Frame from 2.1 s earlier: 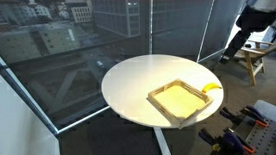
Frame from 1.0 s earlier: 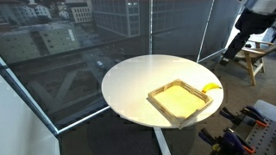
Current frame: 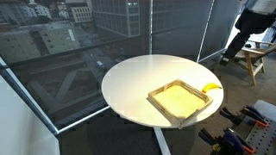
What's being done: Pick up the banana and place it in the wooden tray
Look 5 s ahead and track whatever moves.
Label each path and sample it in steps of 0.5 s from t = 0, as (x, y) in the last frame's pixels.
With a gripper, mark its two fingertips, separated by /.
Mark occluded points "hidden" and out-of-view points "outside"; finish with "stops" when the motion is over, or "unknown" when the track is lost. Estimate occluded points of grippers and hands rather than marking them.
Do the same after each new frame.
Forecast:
gripper: (230, 54)/(222, 65) (229, 52)/(221, 61) (227, 52)/(218, 61) (222, 54)/(213, 61) (215, 55)/(206, 60) (209, 55)/(199, 60) (204, 54)/(194, 58) (201, 54)/(191, 57) (204, 54)/(193, 57) (207, 55)/(195, 58) (209, 57)/(198, 60)

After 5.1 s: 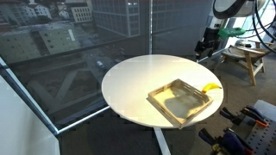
gripper: (209, 58)/(198, 60) (210, 59)/(200, 62) (213, 62)/(201, 64) (216, 66)/(203, 67) (219, 68)/(205, 69) (219, 72)/(205, 72) (220, 73)/(206, 73) (221, 75)/(206, 75) stops

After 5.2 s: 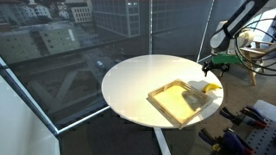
gripper: (220, 77)/(206, 76) (220, 78)/(206, 78) (220, 79)/(205, 79) (218, 81)/(204, 80) (218, 83)/(204, 82) (218, 85)/(204, 84) (217, 86)/(203, 85) (215, 87)/(202, 86) (215, 88)/(202, 87) (213, 89)/(203, 88) (211, 89)/(205, 89)

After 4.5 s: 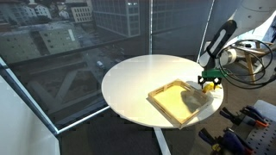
yellow banana: (210, 87) (209, 87) (208, 86) (208, 83) (207, 80) (207, 77) (207, 75) (207, 74) (203, 75) (199, 76) (195, 77)
gripper: (214, 89)/(203, 88) (211, 89)/(205, 89) (210, 87)/(205, 87) (210, 84)/(205, 84) (210, 81)/(204, 81) (209, 78)/(204, 78) (209, 75)/(204, 76) (208, 74)/(203, 74) (204, 75)/(198, 75) (200, 76)/(194, 76) (196, 76)/(191, 77)

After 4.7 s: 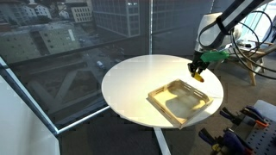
yellow banana: (197, 76) (194, 77) (191, 78) (189, 79) (188, 80) (188, 80) (187, 81) (185, 82) (185, 84) (184, 86) (184, 89)
gripper: (198, 76)/(193, 77) (194, 77)/(190, 78) (191, 77)/(187, 79) (189, 78)/(184, 80) (189, 79)/(184, 80) (189, 79)/(184, 81) (188, 80)/(183, 81) (186, 81)/(181, 82) (186, 82)/(181, 84) (185, 84)/(181, 86) (184, 88)/(180, 90)

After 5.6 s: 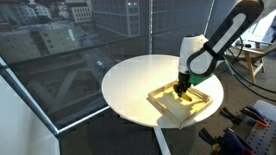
yellow banana: (183, 95) (183, 98) (183, 100) (182, 102) stops
gripper: (184, 94)/(180, 96) (184, 97)/(180, 99) (185, 96)/(178, 100) (187, 94)/(177, 99) (187, 92)/(177, 98) (187, 90)/(177, 95) (187, 86)/(177, 91) (188, 82)/(177, 86) (188, 79)/(177, 83) (189, 76)/(178, 80) (191, 71)/(180, 76)

